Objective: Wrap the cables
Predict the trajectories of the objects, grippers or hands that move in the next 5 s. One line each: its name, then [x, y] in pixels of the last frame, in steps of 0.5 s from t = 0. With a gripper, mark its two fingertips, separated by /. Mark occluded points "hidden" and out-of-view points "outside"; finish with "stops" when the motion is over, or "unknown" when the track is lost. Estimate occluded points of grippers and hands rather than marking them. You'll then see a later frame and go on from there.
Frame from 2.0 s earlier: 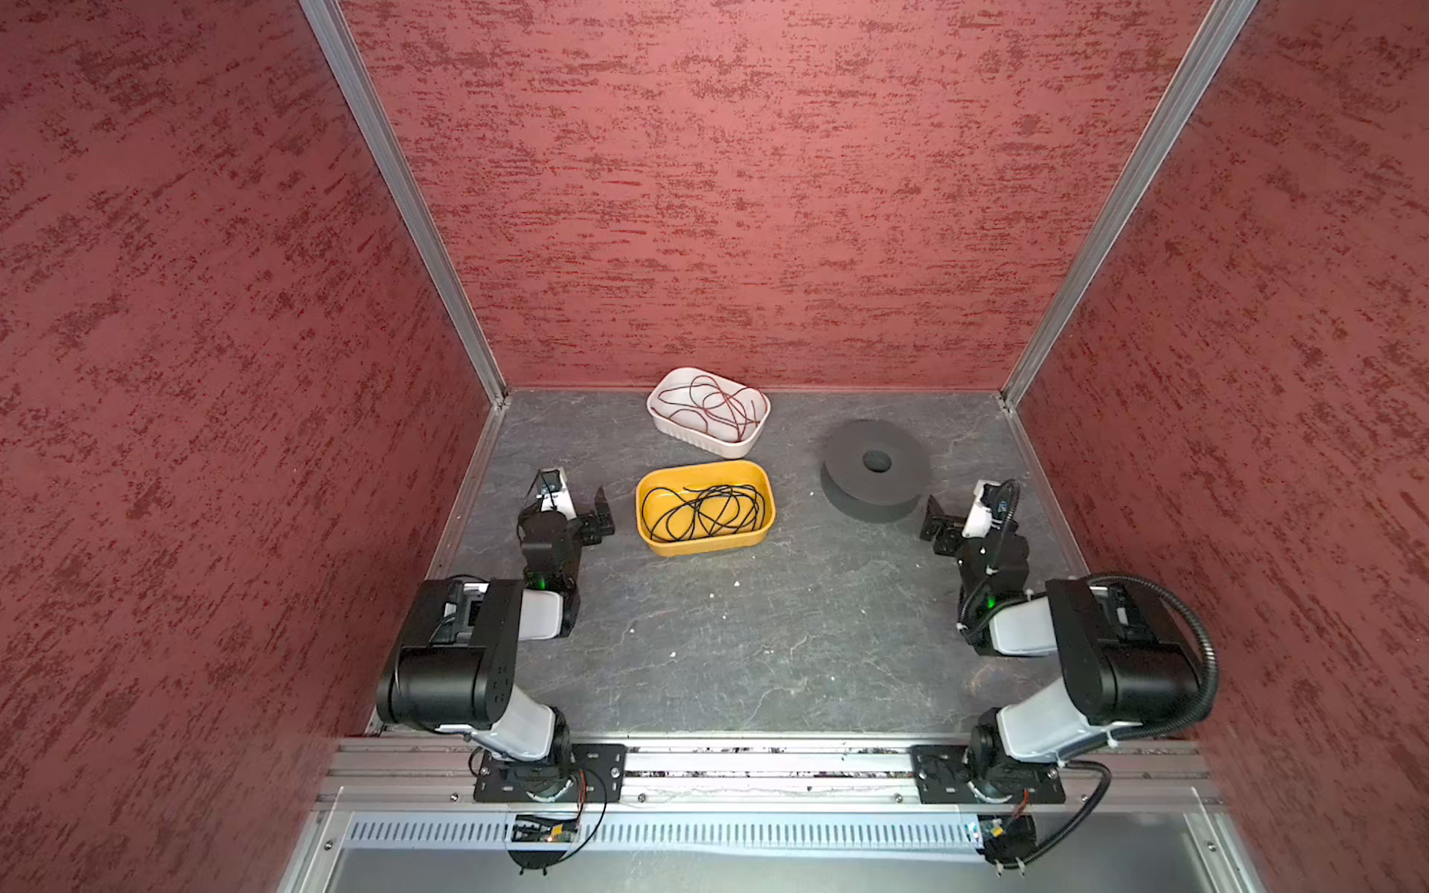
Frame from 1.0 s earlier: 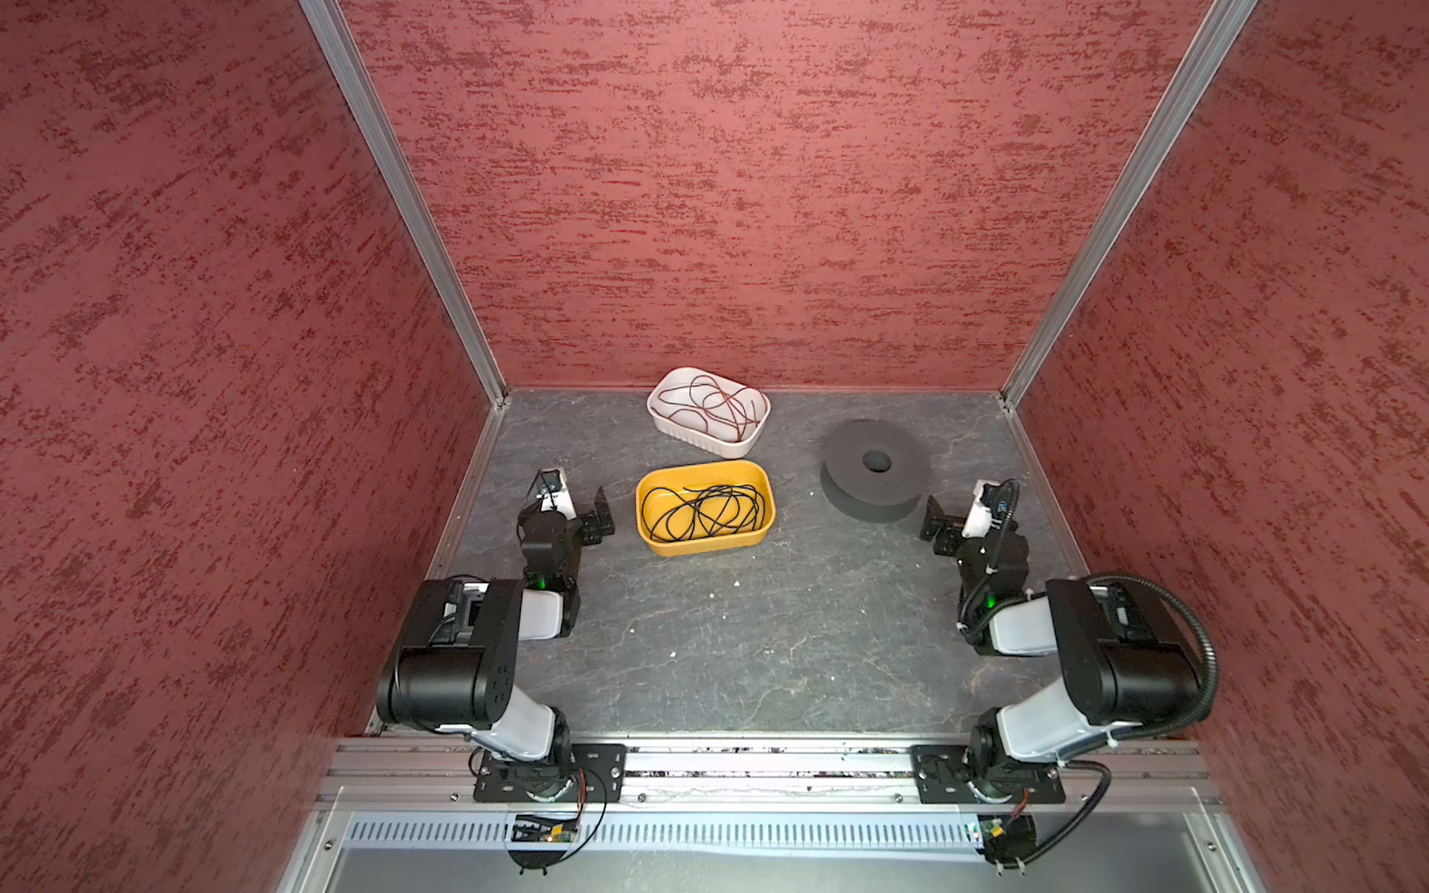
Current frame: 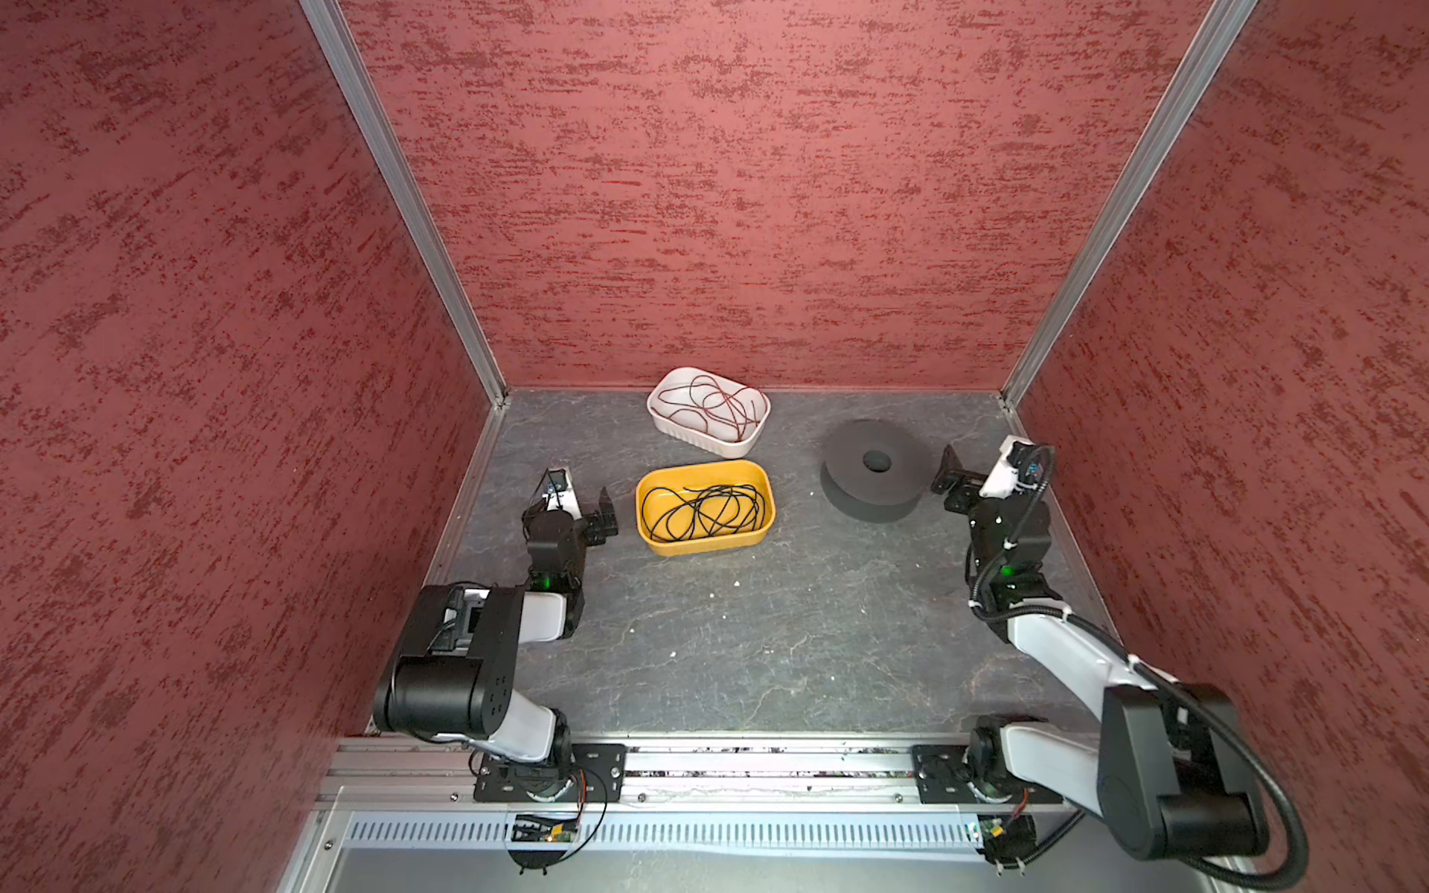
black cable: [706, 511] [706, 511] [706, 511] [706, 511] [706, 511] [706, 511] [710, 511] [720, 506] [761, 495] [817, 510] [860, 551]
robot's left gripper: [551, 498]/[604, 491] [566, 449]/[620, 439] [611, 479]/[663, 468] [609, 500]/[659, 485] [607, 494]/[655, 478] [610, 496]/[658, 481] [619, 506]/[667, 490] [622, 505]/[669, 489] [636, 507]/[680, 491] [652, 512]/[693, 499] [671, 509]/[709, 498]
robot's right gripper: [946, 450]/[1004, 463] [874, 425]/[926, 432] [749, 452]/[797, 443] [694, 490]/[740, 476] [684, 508]/[725, 495] [696, 502]/[716, 494] [704, 497]/[706, 496] [709, 454]/[711, 453] [757, 436]/[759, 435] [845, 456]/[848, 456] [883, 518]/[885, 518]

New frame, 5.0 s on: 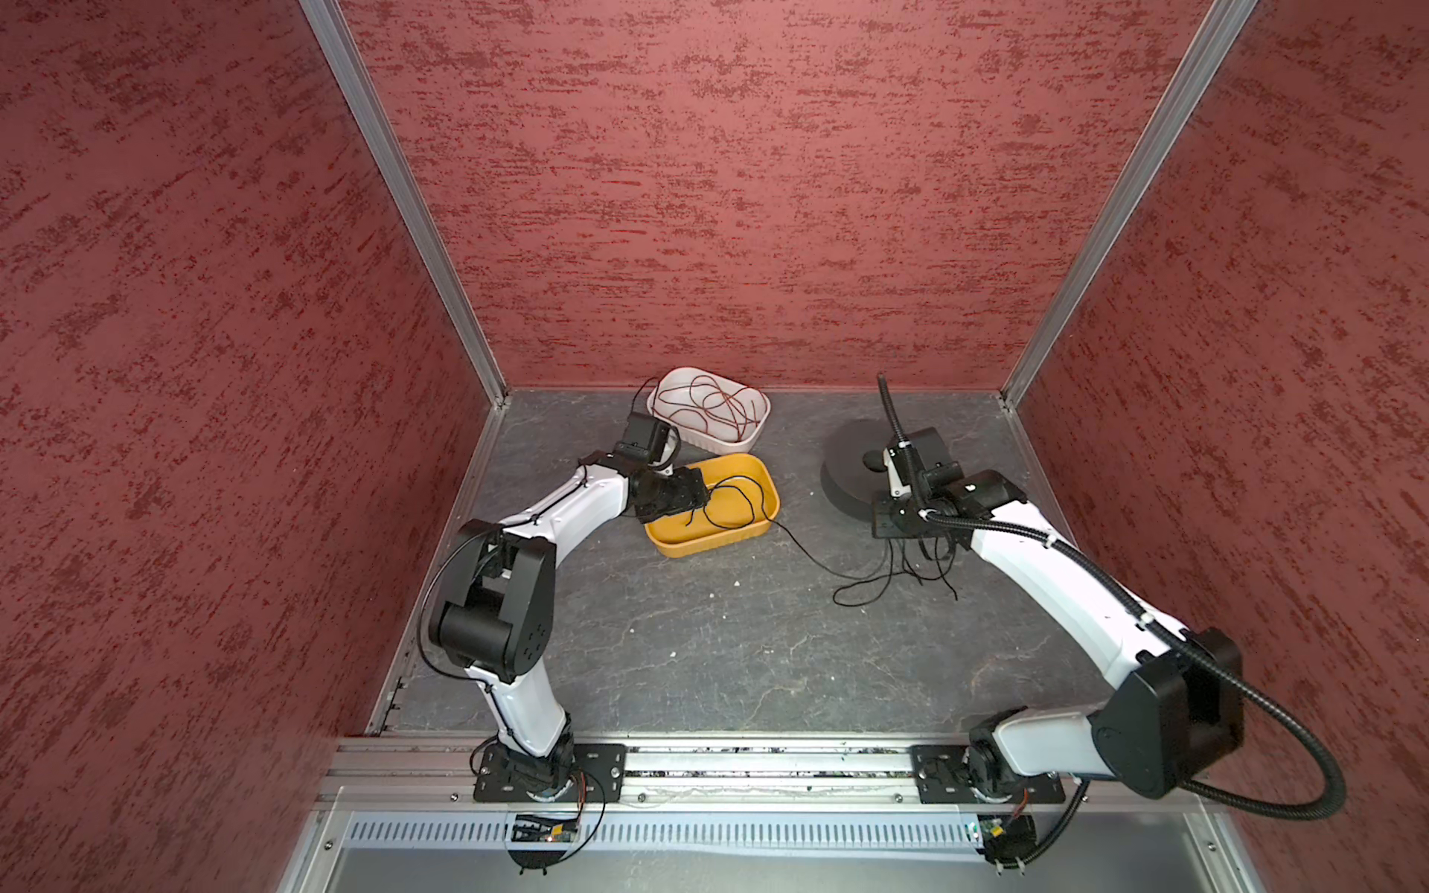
black cable: [860, 551] [862, 554] [862, 551] [854, 543] [849, 549] [849, 588] stops
robot's left gripper: [671, 509]/[709, 498] [698, 520]/[731, 511] [724, 517]/[725, 517] [727, 471]/[729, 470] [727, 496]/[730, 497] [717, 538]/[718, 539] [715, 537]/[717, 538] [725, 535]/[726, 535] [722, 532]/[724, 534] [724, 533]/[725, 534] [679, 508]/[717, 522]
robot's right gripper: [883, 518]/[885, 518] [873, 524]/[875, 524] [870, 518]/[873, 518] [869, 514]/[871, 514] [869, 517]/[873, 517] [834, 531]/[867, 529] [785, 536]/[816, 527] [769, 503]/[807, 484] [755, 522]/[785, 494] [744, 506]/[749, 500] [743, 490]/[745, 488]

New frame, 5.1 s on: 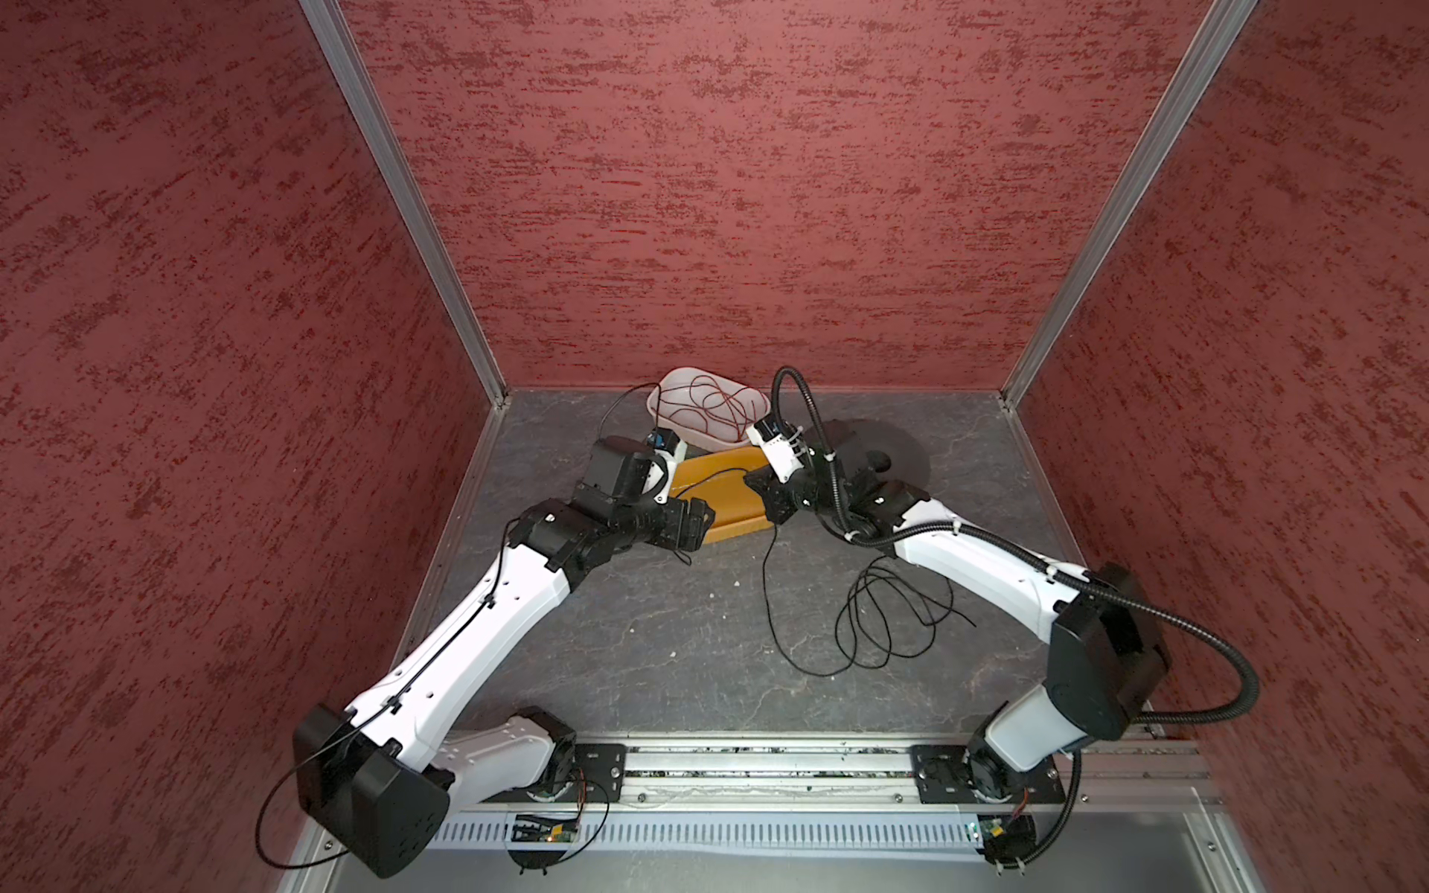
black cable: [844, 585] [838, 585] [833, 585] [828, 584] [828, 579] [826, 571] [819, 580] [820, 581] [820, 584] stops
robot's left gripper: [667, 505]/[713, 517] [643, 492]/[689, 474] [666, 465]/[690, 428] [639, 442]/[653, 409] [637, 472]/[653, 431] [649, 469]/[654, 425] [651, 455]/[651, 409] [638, 455]/[636, 410] [643, 472]/[642, 427] [651, 452]/[650, 414] [626, 438]/[624, 409]
robot's right gripper: [745, 481]/[747, 479] [742, 435]/[744, 434] [731, 447]/[733, 446] [742, 491]/[744, 490] [738, 460]/[740, 459] [727, 430]/[729, 429] [700, 477]/[701, 476] [713, 482]/[714, 481] [703, 472]/[705, 471] [696, 523]/[697, 521] [708, 535]/[709, 532]

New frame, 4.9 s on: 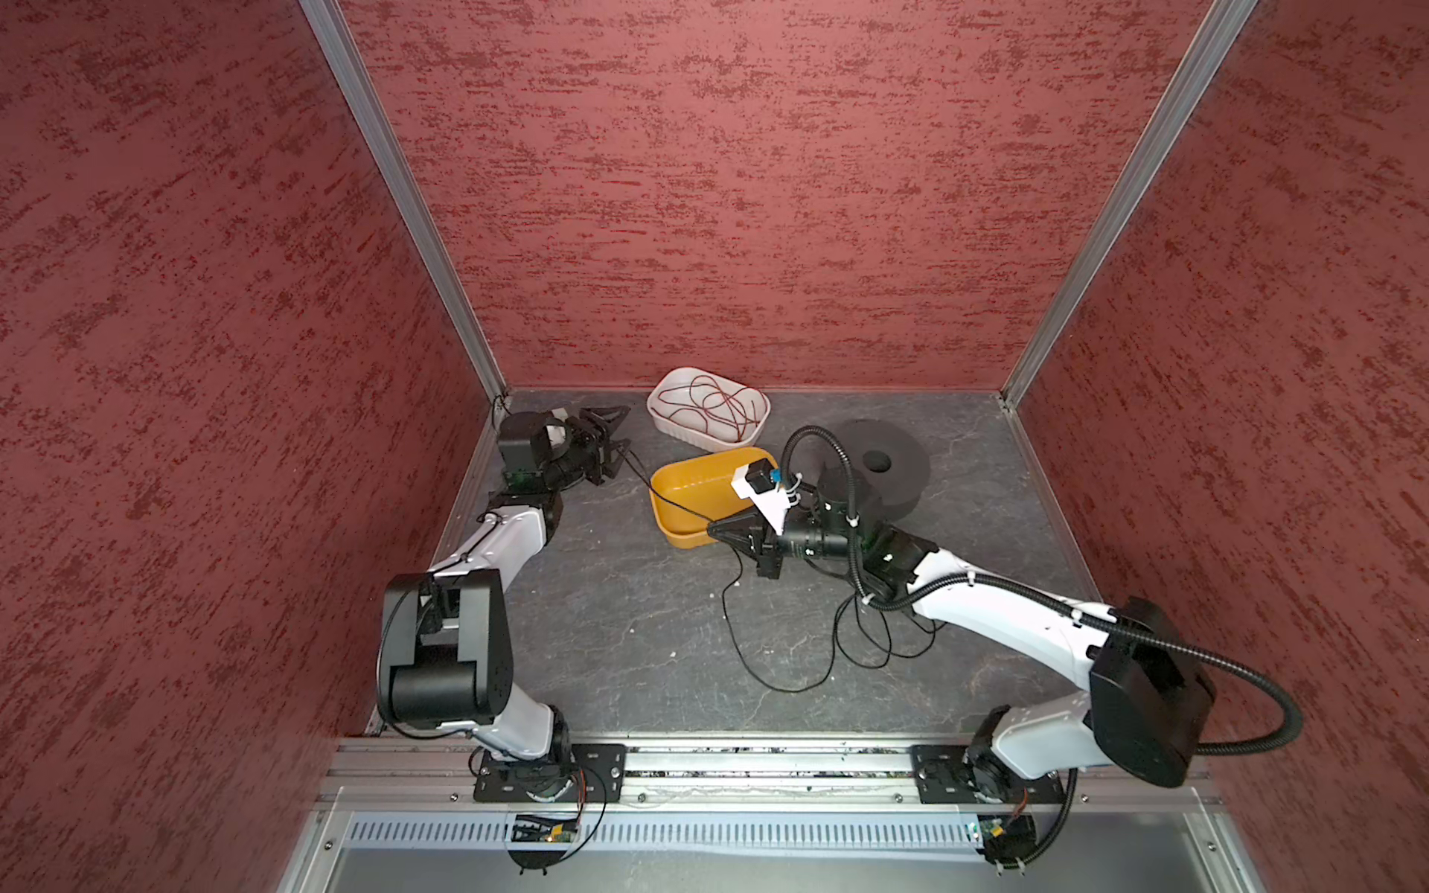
black cable: [815, 592] [815, 592] [815, 589] [806, 592] [803, 594] [794, 592] [768, 580] [786, 580] stops
robot's left gripper: [631, 439]/[629, 409] [620, 421]/[619, 406] [619, 406]/[620, 405] [618, 423]/[619, 422] [625, 450]/[626, 449] stops
robot's right gripper: [707, 532]/[708, 529] [716, 544]/[716, 542] [737, 549]/[759, 522] [825, 534]/[867, 534] [852, 602]/[898, 614] [811, 596]/[845, 597] [779, 562]/[817, 560] [856, 539]/[898, 549] [884, 555]/[922, 572] [882, 553]/[894, 560] [883, 536]/[891, 540]

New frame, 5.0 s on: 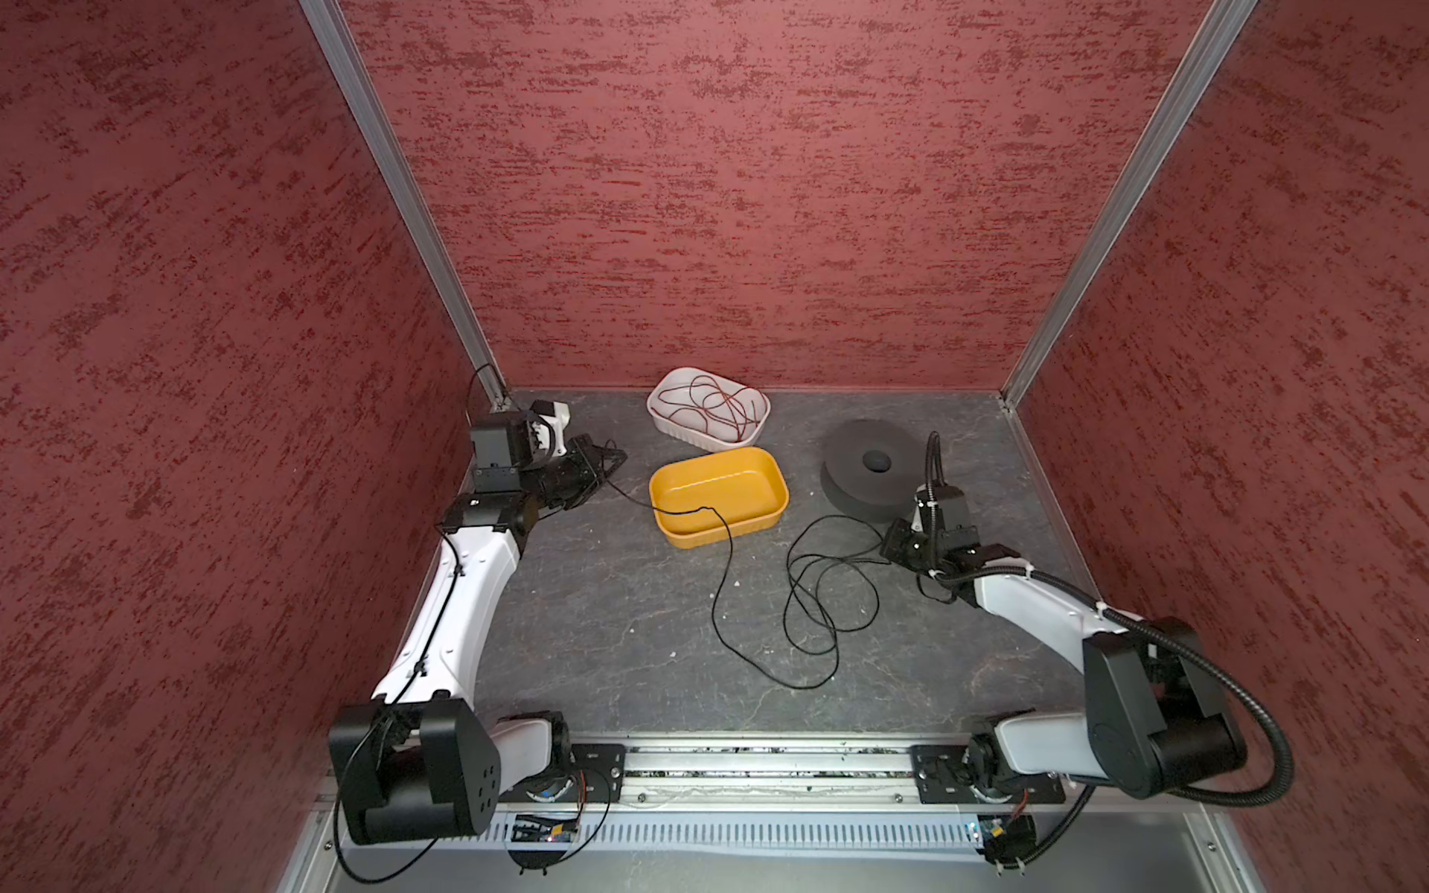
robot's left gripper: [625, 457]/[626, 456] [627, 458]/[628, 457] [629, 460]/[630, 459] [630, 461]/[631, 461] [630, 461]/[631, 460] [630, 461]/[631, 460] [630, 464]/[631, 463] [629, 464]/[630, 463] [611, 450]/[612, 449] [559, 436]/[561, 435] [574, 479]/[576, 478]
robot's right gripper: [885, 539]/[890, 542] [839, 517]/[871, 520] [780, 585]/[799, 580] [777, 594]/[793, 589] [771, 579]/[785, 575] [777, 580]/[789, 576] [779, 580]/[783, 579] [773, 538]/[775, 537] [898, 440]/[901, 440] [1054, 457]/[1056, 458] [1008, 525]/[1046, 551]

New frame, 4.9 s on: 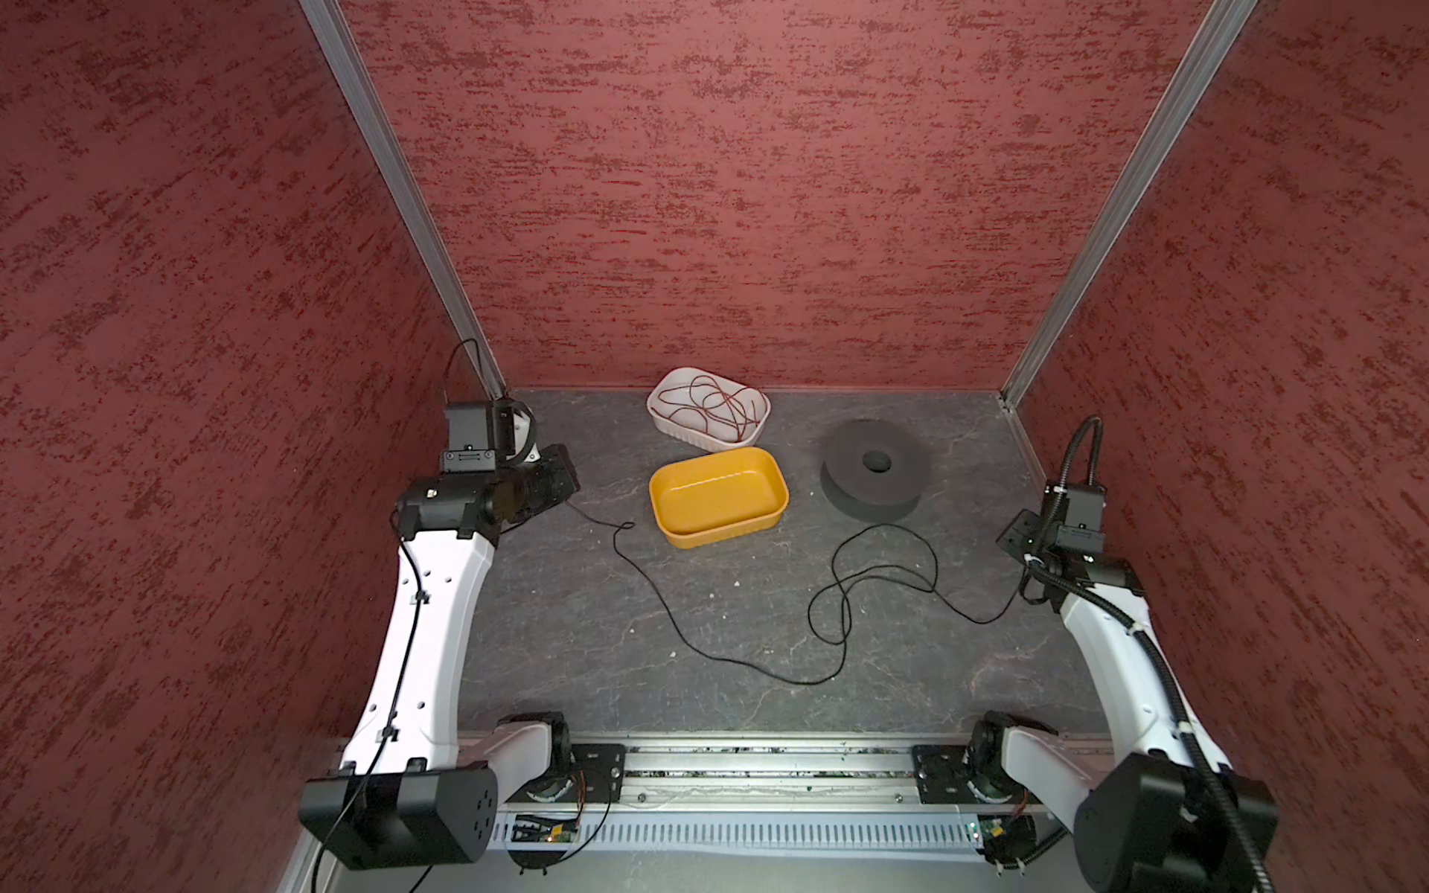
dark gray spool: [875, 469] [875, 469] [875, 469] [873, 466] [870, 464] [865, 460] [855, 453] [829, 452] [791, 455] [774, 455] [773, 451]
robot's left gripper: [573, 476]/[574, 475] [597, 498]/[599, 497] [620, 493]/[622, 493] [623, 491]/[624, 491] [626, 491]/[627, 491] [622, 492]/[623, 492] [631, 492]/[632, 492] [639, 490]/[640, 490] [641, 488]/[643, 488] [650, 490]/[651, 490] [669, 480]/[670, 480]
robot's right gripper: [1017, 530]/[1039, 544] [971, 489]/[1016, 523] [945, 466]/[973, 494] [921, 474]/[933, 496] [897, 466]/[901, 478] [894, 456]/[894, 457] [853, 427]/[855, 428] [815, 453]/[818, 454] [772, 457]/[775, 457] [759, 459]/[779, 458] [747, 453]/[785, 450]

